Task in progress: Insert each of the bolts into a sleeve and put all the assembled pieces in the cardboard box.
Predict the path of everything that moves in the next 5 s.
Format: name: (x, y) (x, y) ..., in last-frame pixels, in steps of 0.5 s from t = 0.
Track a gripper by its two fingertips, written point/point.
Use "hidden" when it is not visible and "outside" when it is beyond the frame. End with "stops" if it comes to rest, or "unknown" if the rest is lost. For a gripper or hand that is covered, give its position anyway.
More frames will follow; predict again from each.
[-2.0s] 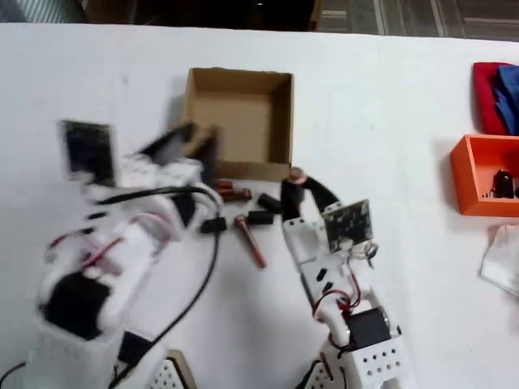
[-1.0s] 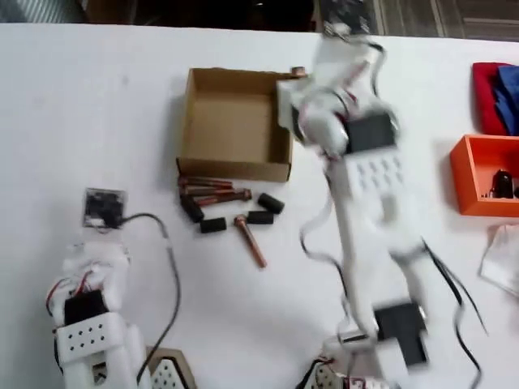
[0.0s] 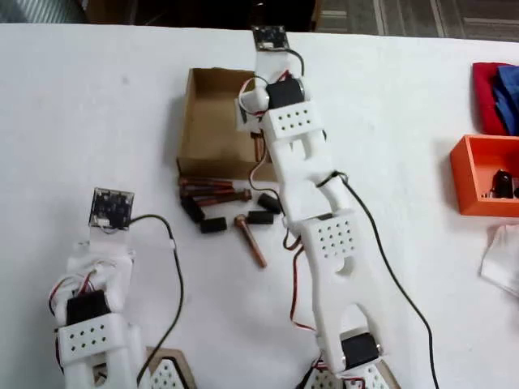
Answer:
copper bolt: (258, 137) (260, 138) (263, 139) (263, 141) (264, 142) hidden (281, 141) stops
right gripper: (251, 126)/(266, 124) (253, 132)/(268, 130) (255, 138)/(270, 136) (255, 141)/(271, 140) (255, 143)/(273, 142) (261, 130)/(280, 128) (291, 124)/(308, 122) (296, 127)/(313, 125) (295, 132)/(310, 130) (292, 126)/(306, 124) (292, 135)/(305, 133)

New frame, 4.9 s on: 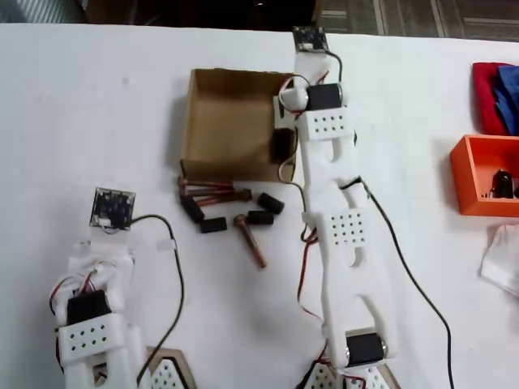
cardboard box: (238, 125) (238, 125) (237, 125) (231, 127) stops
copper bolt: (281, 141) (281, 141) (279, 141) (274, 142) stops
black sleeve: (280, 147) (280, 147) (278, 147) (273, 148) stops
left gripper: (103, 256)/(126, 259) (103, 256)/(126, 259) (103, 256)/(126, 259) (103, 256)/(126, 259) (103, 256)/(126, 259) (103, 256)/(126, 259) (103, 256)/(126, 259) (81, 264)/(103, 258) (65, 269)/(86, 258) stops
right gripper: (292, 133)/(305, 131) (290, 143)/(303, 142) (288, 144)/(301, 142) (281, 145)/(294, 144) (278, 146)/(291, 145) (288, 122)/(301, 120) (277, 132)/(294, 127) (245, 194)/(261, 179) (221, 236)/(234, 215) (211, 236)/(223, 215) (208, 233)/(216, 217)

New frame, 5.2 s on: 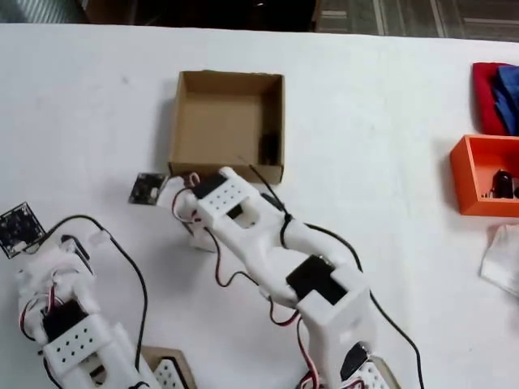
copper bolt: hidden (250, 241) (250, 241) (250, 241) (250, 241) (250, 241) (247, 244) (241, 247) (233, 249) (227, 248) (222, 247)
left gripper: (65, 271)/(88, 259) (73, 267)/(96, 257) (128, 236)/(151, 235) (184, 205)/(207, 213) (215, 202)/(238, 210) (230, 218)/(253, 220) (231, 229)/(254, 225) (226, 233)/(245, 228) (225, 231)/(238, 230) (221, 229)/(234, 230) (218, 227)/(231, 229)
right gripper: (208, 232)/(214, 218) (244, 233)/(252, 221) (286, 237)/(296, 229) (328, 241)/(341, 237) (343, 239)/(357, 236) (341, 233)/(355, 231) stops

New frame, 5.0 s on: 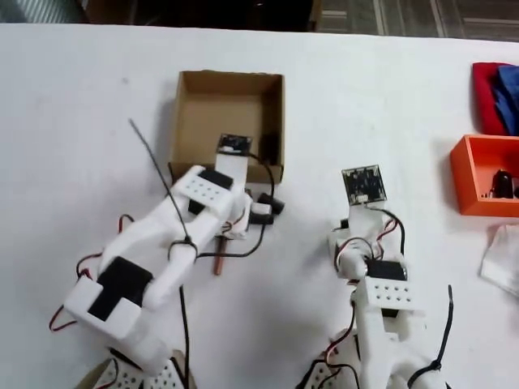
copper bolt: (222, 247) (228, 224) (230, 171) (241, 135) (267, 130) (283, 135) (287, 144) (289, 155) (292, 166) (292, 175) (301, 144)
black sleeve: (346, 229) (349, 230) (337, 190) (300, 179) (290, 180) (290, 178) hidden hidden hidden (290, 183) (300, 150)
left gripper: (218, 227)/(231, 229) (225, 203)/(237, 205) (220, 162)/(235, 164) (225, 120)/(245, 122) (252, 114)/(271, 116) (272, 119)/(291, 122) (276, 130)/(298, 135) (280, 145)/(305, 153) (283, 160)/(312, 171) (252, 141)/(280, 144) (165, 176)/(191, 179)
right gripper: (341, 231)/(354, 229) (341, 233)/(356, 230) (329, 191)/(345, 187) (290, 177)/(309, 173) (281, 177)/(299, 172) (281, 175)/(299, 169) (281, 175)/(299, 170) (281, 176)/(299, 170) (281, 176)/(299, 171) (282, 178)/(301, 173) (292, 147)/(310, 143)

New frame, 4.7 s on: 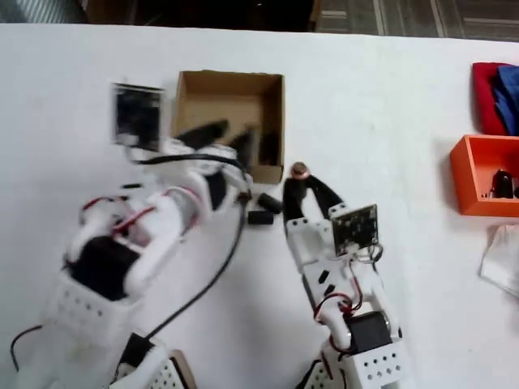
copper bolt: (298, 180) (303, 120) (284, 114) (260, 133) (254, 139) (255, 142) hidden hidden (255, 147) (255, 147) hidden
black sleeve: (297, 186) (303, 125) hidden hidden hidden hidden hidden hidden (255, 146) (255, 146) hidden
left gripper: (226, 122)/(253, 128) (125, 212)/(150, 213) (84, 255)/(110, 255) (84, 261)/(110, 261) (84, 261)/(110, 261) (84, 261)/(110, 261) (84, 261)/(110, 261) (84, 261)/(110, 261) (84, 261)/(110, 261) (84, 261)/(110, 261) (66, 275)/(88, 266)
right gripper: (289, 181)/(307, 177) (294, 125)/(312, 121) (276, 112)/(292, 110) (252, 126)/(268, 124) (246, 135)/(262, 133) (247, 142)/(263, 140) (246, 146)/(263, 143) (244, 149)/(264, 146) (246, 143)/(268, 139) (249, 126)/(271, 122) (224, 170)/(245, 159)

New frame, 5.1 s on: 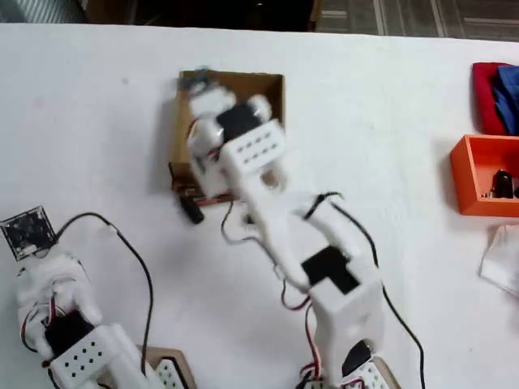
black sleeve: (192, 209) hidden hidden hidden hidden hidden hidden (345, 196) (343, 207) stops
left gripper: (61, 278)/(83, 267) (61, 278)/(83, 267) (61, 278)/(83, 267) (61, 278)/(84, 267) (63, 275)/(86, 266) (66, 272)/(89, 264) (73, 264)/(97, 259) (107, 253)/(132, 256) (161, 206)/(174, 224) (185, 197)/(196, 218) (199, 196)/(206, 218)
right gripper: (218, 182)/(238, 169) (203, 197)/(221, 184) (187, 213)/(205, 198) (187, 218)/(200, 207) (202, 224)/(215, 214) (221, 231)/(232, 221) (268, 219)/(281, 211) (337, 200)/(354, 197) (334, 211)/(352, 210) stops

